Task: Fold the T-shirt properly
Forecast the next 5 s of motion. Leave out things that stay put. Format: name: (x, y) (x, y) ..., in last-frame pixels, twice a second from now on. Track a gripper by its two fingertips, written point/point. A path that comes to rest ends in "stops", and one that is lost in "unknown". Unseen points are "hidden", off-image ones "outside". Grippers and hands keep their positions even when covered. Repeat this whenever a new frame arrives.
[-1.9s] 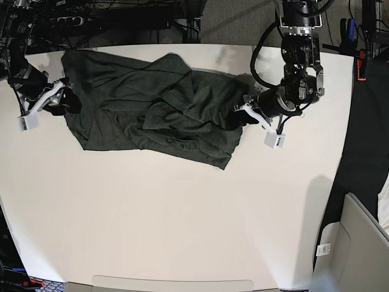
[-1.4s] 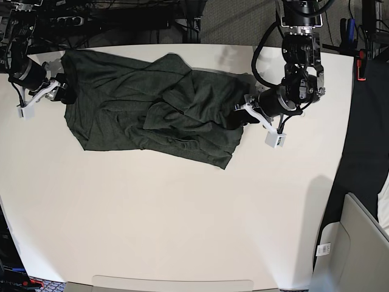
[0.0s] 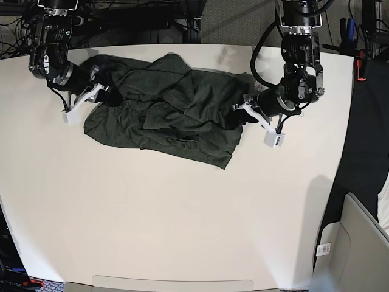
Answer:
dark green T-shirt: (165, 109) (170, 108) (174, 107) (180, 106) (193, 106) (199, 105) (201, 104) stops
robot's left gripper: (231, 121)/(229, 121) (228, 113)/(227, 113) (226, 109)/(224, 109) (226, 110)/(225, 110) (226, 109)/(225, 109) (226, 107)/(224, 107) (226, 107)/(225, 108) (232, 107)/(230, 107) stops
robot's right gripper: (122, 98)/(121, 97) (90, 108)/(89, 108) (112, 117)/(112, 117) (165, 124)/(164, 124) (203, 131)/(202, 131) (231, 123)/(230, 123) (233, 116)/(224, 120) (224, 108)/(216, 117) (191, 96)/(182, 105) (157, 107)/(145, 117) (173, 103)/(160, 114)

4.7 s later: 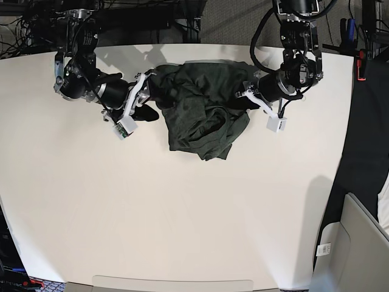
dark green T-shirt: (204, 105) (204, 105) (205, 105) (209, 107) (215, 108) (223, 108) (228, 109) (228, 108) (228, 104) stops
robot's left gripper: (233, 107)/(230, 107) (233, 107)/(230, 107) (233, 107)/(230, 107) (233, 107)/(230, 107) (234, 107)/(231, 107) (250, 109)/(247, 109) (257, 107)/(245, 108) (291, 104)/(281, 109) (292, 114)/(280, 118) (292, 115)/(280, 119) (285, 118)/(275, 120)
robot's right gripper: (170, 100)/(158, 111) (171, 105)/(158, 116) (176, 99)/(167, 106) (218, 92)/(217, 94) (235, 83)/(234, 85) (236, 75)/(235, 77) (235, 76)/(234, 78) (239, 69)/(238, 71) (228, 74)/(225, 83) (216, 92)/(212, 101) (202, 113)/(197, 121)

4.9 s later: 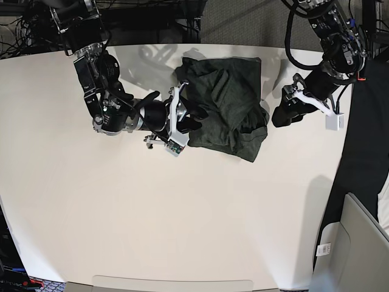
dark green T-shirt: (226, 105) (226, 105) (232, 100) (235, 99) (235, 99) (235, 99) (234, 98) (233, 97) (230, 96) stops
robot's left gripper: (287, 120)/(276, 122) (266, 116)/(256, 117) (268, 113)/(258, 113) (253, 104)/(243, 102) (249, 98)/(239, 95) (237, 93)/(233, 91) (244, 86)/(238, 84) (266, 94)/(260, 93) (282, 102)/(275, 101) (281, 103)/(274, 102) (258, 86)/(252, 85)
robot's right gripper: (203, 111)/(198, 119) (228, 92)/(225, 100) (215, 95)/(212, 101) (209, 111)/(206, 116) (228, 113)/(225, 117) (229, 115)/(228, 116) (227, 114)/(226, 115) (209, 107)/(208, 108) (197, 100)/(196, 101) (220, 126)/(219, 127) (239, 127)/(239, 128)

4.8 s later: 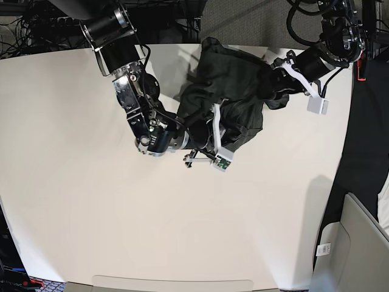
dark green T-shirt: (229, 97) (229, 97) (230, 97) (232, 97) (232, 97) (218, 118) (217, 122) (217, 122) (216, 122) (209, 124) (206, 123)
robot's left gripper: (265, 94)/(259, 93) (252, 83)/(247, 81) (251, 73)/(246, 72) (254, 71)/(249, 70) (247, 70)/(242, 69) (246, 102)/(240, 101) (261, 127)/(254, 125) (247, 98)/(240, 96) (234, 89)/(227, 87) (241, 89)/(234, 87) (248, 90)/(241, 88)
robot's right gripper: (236, 129)/(235, 131) (232, 131)/(231, 132) (232, 138)/(232, 139) (213, 119)/(212, 120) (210, 112)/(209, 113) (193, 108)/(192, 109) (182, 101)/(181, 103) (204, 116)/(203, 117) (192, 114)/(191, 116) (174, 113)/(173, 114) (160, 117)/(158, 118)

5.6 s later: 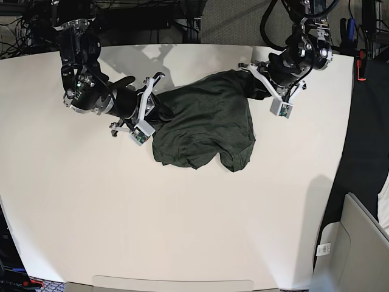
dark green T-shirt: (206, 123) (206, 123) (206, 124) (192, 132) (167, 146) (146, 156) (145, 155) (145, 155) (154, 162) (162, 168) (160, 167)
robot's left gripper: (255, 96)/(248, 94) (282, 99)/(275, 99) (297, 99)/(290, 99) stops
robot's right gripper: (172, 110)/(171, 112) (217, 96)/(216, 98) (223, 101)/(222, 103) (202, 119)/(202, 120) (179, 132)/(178, 133) (146, 148)/(145, 149) (137, 135)/(136, 136) (103, 134)/(102, 135) (124, 136)/(123, 137) (136, 132)/(135, 133) (154, 119)/(153, 120)

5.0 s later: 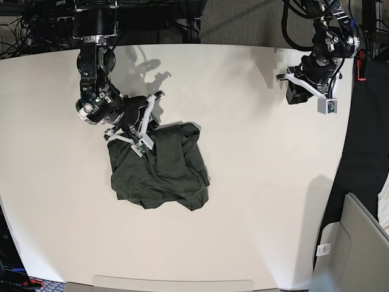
dark green T-shirt: (160, 167) (163, 172) (164, 175) (164, 175) (164, 175) (165, 176) stops
robot's left gripper: (296, 100)/(290, 100) (297, 100)/(290, 100) (296, 100)/(290, 100) (296, 99)/(290, 100) (296, 90)/(289, 90) (308, 65)/(301, 66) (325, 57)/(319, 58) (326, 57)/(319, 59) (323, 39)/(316, 41) (321, 13)/(315, 14) outside/(292, 0)
robot's right gripper: (154, 119)/(153, 120) (190, 136)/(189, 136) (176, 125)/(175, 126) (128, 134)/(127, 135) (121, 143)/(120, 144) (127, 149)/(126, 150) (126, 156)/(125, 156) (104, 138)/(102, 139) (115, 81)/(113, 81) (115, 30)/(114, 31) outside

